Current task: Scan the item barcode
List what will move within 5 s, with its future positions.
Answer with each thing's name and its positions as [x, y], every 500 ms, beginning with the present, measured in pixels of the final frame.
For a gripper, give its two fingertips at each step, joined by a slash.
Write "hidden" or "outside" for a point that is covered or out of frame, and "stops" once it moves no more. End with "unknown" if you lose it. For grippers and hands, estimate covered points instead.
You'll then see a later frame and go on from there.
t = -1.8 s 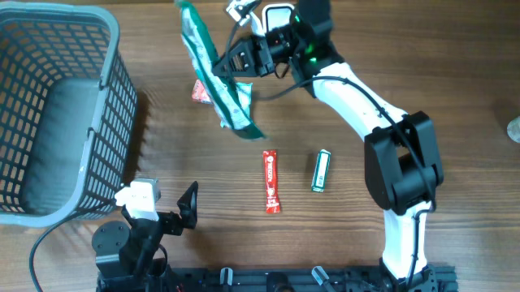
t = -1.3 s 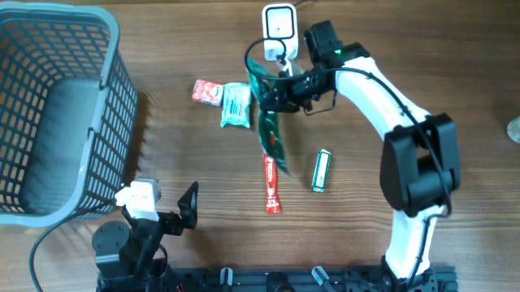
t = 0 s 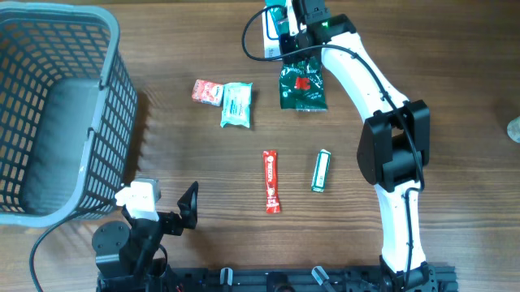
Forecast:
green 3M gloves pouch: [299, 63] [302, 75] [397, 82] [461, 99] [479, 108] stops
robot's right gripper: [289, 48]/[291, 48] [289, 65]/[290, 65] [386, 46]/[387, 46] [471, 72]/[495, 88] [400, 51]/[430, 74] [296, 103]/[337, 108] [322, 140]/[370, 146] [312, 150]/[347, 158] [305, 154]/[334, 160] [316, 157]/[331, 160] [318, 159]/[331, 162]

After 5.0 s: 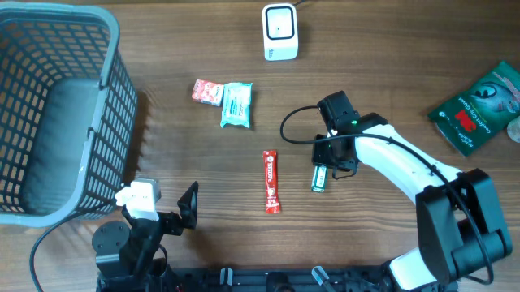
small green and white pack: [321, 170] [318, 167] [307, 147] [297, 130] [301, 130] [312, 130] [317, 130] [317, 130] [318, 131] [301, 109] [280, 76]
robot's right gripper: [318, 159]/[331, 162] [320, 162]/[327, 163] [297, 120]/[305, 122] [301, 113]/[312, 119] [286, 132]/[286, 132] [304, 140]/[305, 140] [304, 117]/[339, 119] [294, 125]/[327, 115] [306, 124]/[319, 119] [311, 130]/[317, 128] [274, 48]/[279, 51]

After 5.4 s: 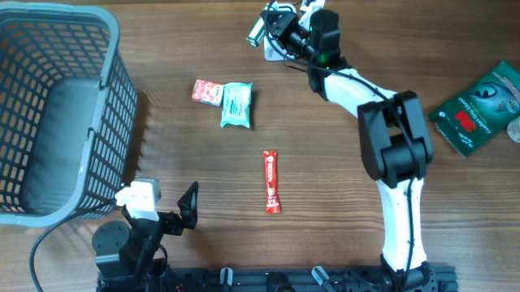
small green and white pack: [260, 28] [289, 20] [339, 24] [433, 60] [451, 67] stops
red Nescafe stick sachet: [271, 181] [271, 181] [271, 181] [271, 181] [271, 181] [271, 181] [274, 179] [287, 172] [295, 166] stops
robot's right gripper: [263, 14]/[266, 18] [294, 4]/[295, 9] [353, 8]/[353, 11] [456, 52]/[456, 66] [440, 19]/[460, 48] [270, 154]/[304, 156] [263, 183]/[291, 173] [281, 178]/[282, 178] [297, 158]/[297, 158] [281, 168]/[313, 166] [287, 166]/[298, 164]

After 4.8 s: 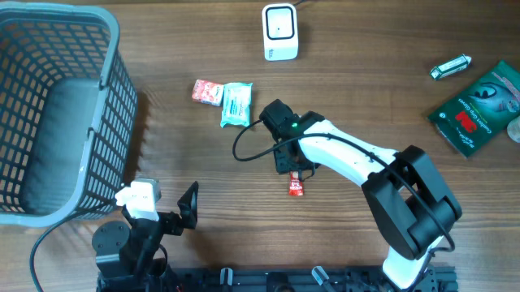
red Nescafe stick sachet: [296, 165] [291, 170] [248, 152] [238, 136] [236, 133] [267, 89] [289, 27] [306, 26] [411, 57] [457, 71] [463, 72]
robot's right gripper: [286, 165]/[303, 162] [287, 168]/[288, 168] [241, 144]/[241, 144] [236, 134]/[236, 134] [234, 131]/[234, 131] [275, 91]/[275, 91] [310, 5]/[310, 5] [299, 10]/[299, 10] [412, 53]/[412, 53] [475, 61]/[489, 79] [387, 24]/[404, 54]

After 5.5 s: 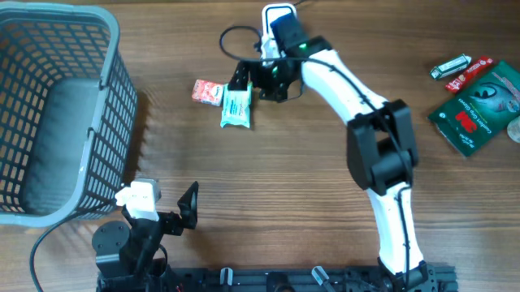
light teal wipes packet: [236, 105] [231, 108] [307, 131] [293, 138] [291, 132] [312, 145] [297, 121] [261, 41] [298, 43] [336, 45] [385, 75]
robot's right gripper: [229, 90]/[257, 98] [234, 109]/[237, 110] [311, 127]/[312, 128] [297, 139]/[298, 140] [299, 121]/[299, 123] [314, 142]/[314, 143] [301, 120]/[302, 121] [270, 40]/[270, 41] [268, 34]/[268, 35] [289, 49]/[289, 51] [479, 100]/[480, 102]

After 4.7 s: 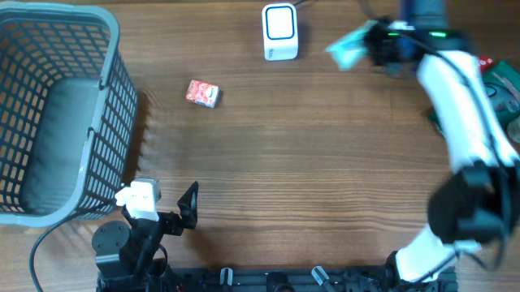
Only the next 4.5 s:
light teal wipes packet: [351, 46] [408, 95] [465, 144] [488, 163] stops
small pink-red tissue pack: [202, 93] [202, 93] [202, 93] [202, 93] [202, 93] [202, 93] [202, 93] [209, 97] [251, 118] [294, 138]
robot's right gripper: [371, 44]/[372, 45] [498, 140]/[498, 142] [501, 127]/[501, 159] [319, 56]/[338, 75] [203, 89]/[229, 85] [201, 87]/[223, 84] [201, 87]/[219, 84] [212, 92]/[213, 92] [275, 110]/[275, 111] [314, 139]/[315, 139]

